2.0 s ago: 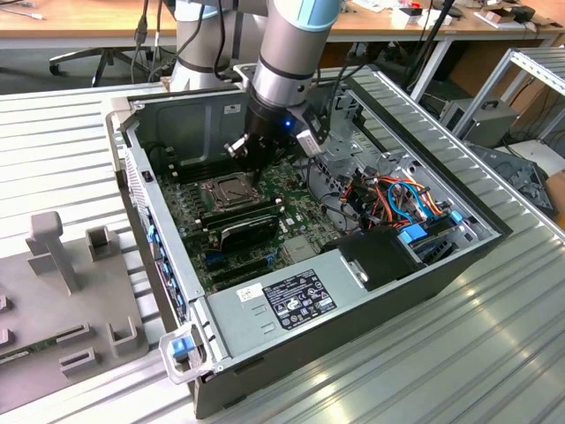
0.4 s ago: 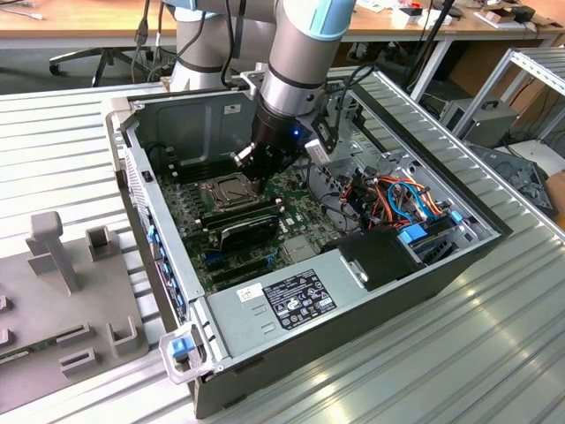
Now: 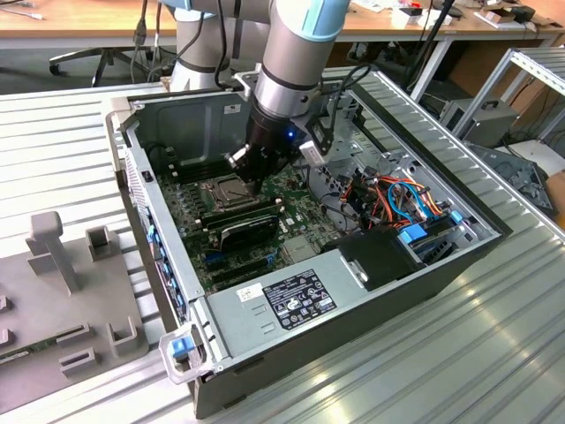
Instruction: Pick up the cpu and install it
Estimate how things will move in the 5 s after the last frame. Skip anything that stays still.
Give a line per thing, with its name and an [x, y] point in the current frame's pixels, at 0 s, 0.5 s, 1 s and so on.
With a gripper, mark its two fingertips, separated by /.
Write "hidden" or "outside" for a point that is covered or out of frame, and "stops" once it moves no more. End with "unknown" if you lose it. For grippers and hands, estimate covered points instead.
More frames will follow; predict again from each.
gripper: [254, 190]/[254, 190] [252, 191]/[252, 191] [249, 193]/[249, 193] [247, 195]/[246, 195] [246, 197]/[245, 197] [245, 197]/[245, 197] [244, 199]/[243, 199] [240, 201]/[240, 201] stops

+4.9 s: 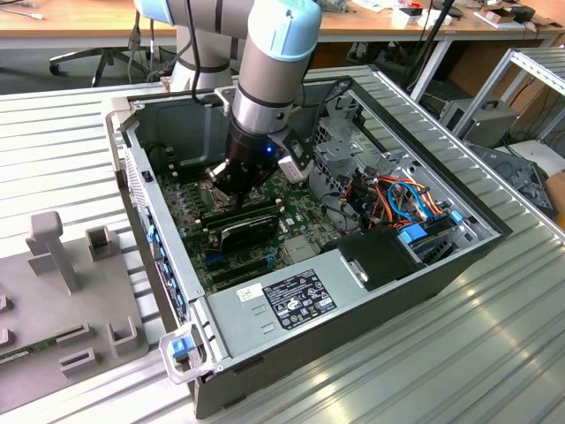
gripper: [238, 202]/[237, 202] [236, 201]/[236, 201] [235, 202]/[235, 202] [235, 201]/[235, 202] [235, 201]/[234, 201] [234, 200]/[234, 200] [233, 199]/[232, 199] [232, 199]/[232, 199] [233, 194]/[233, 194] [237, 192]/[237, 192] [241, 188]/[241, 188]

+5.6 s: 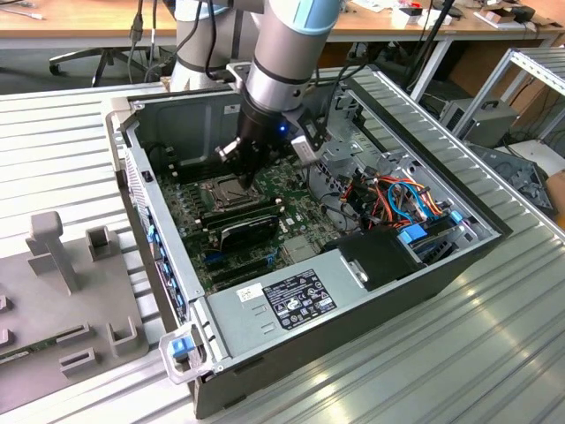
gripper: [245, 183]/[245, 183] [247, 186]/[246, 186] [247, 188]/[247, 188] [245, 190]/[245, 190] [243, 192]/[242, 192] [241, 194]/[241, 194] [241, 197]/[240, 197] [240, 199]/[240, 199] [238, 200]/[237, 200] stops

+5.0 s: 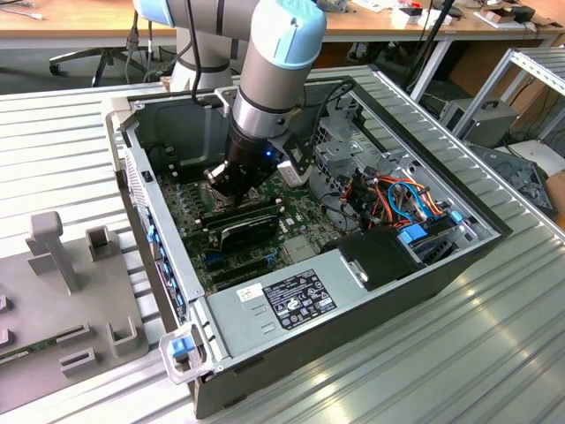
gripper: [235, 202]/[235, 202] [235, 201]/[234, 201] [234, 201]/[234, 201] [235, 200]/[234, 200] [235, 199]/[235, 199] [237, 197]/[237, 198] [242, 196]/[241, 196] [253, 195]/[252, 195] [246, 200]/[246, 200] [244, 203]/[244, 203] [241, 206]/[241, 206]

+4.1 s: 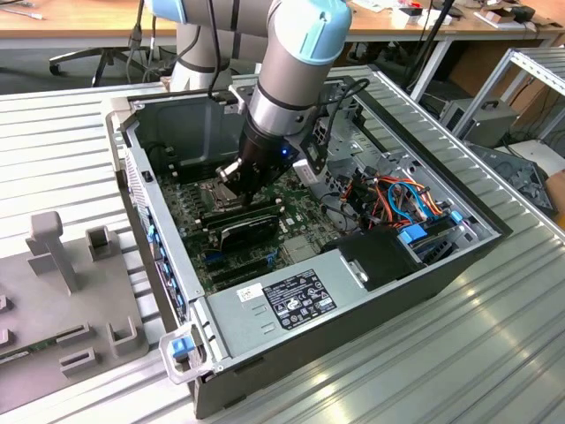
gripper: [246, 200]/[245, 200] [243, 204]/[243, 205] [241, 206]/[241, 206] [239, 207]/[239, 207] [238, 206]/[238, 207] [236, 205]/[236, 205] [234, 206]/[234, 207] [234, 204]/[234, 204] [235, 200]/[235, 200] [240, 197]/[240, 197] [245, 191]/[245, 191]

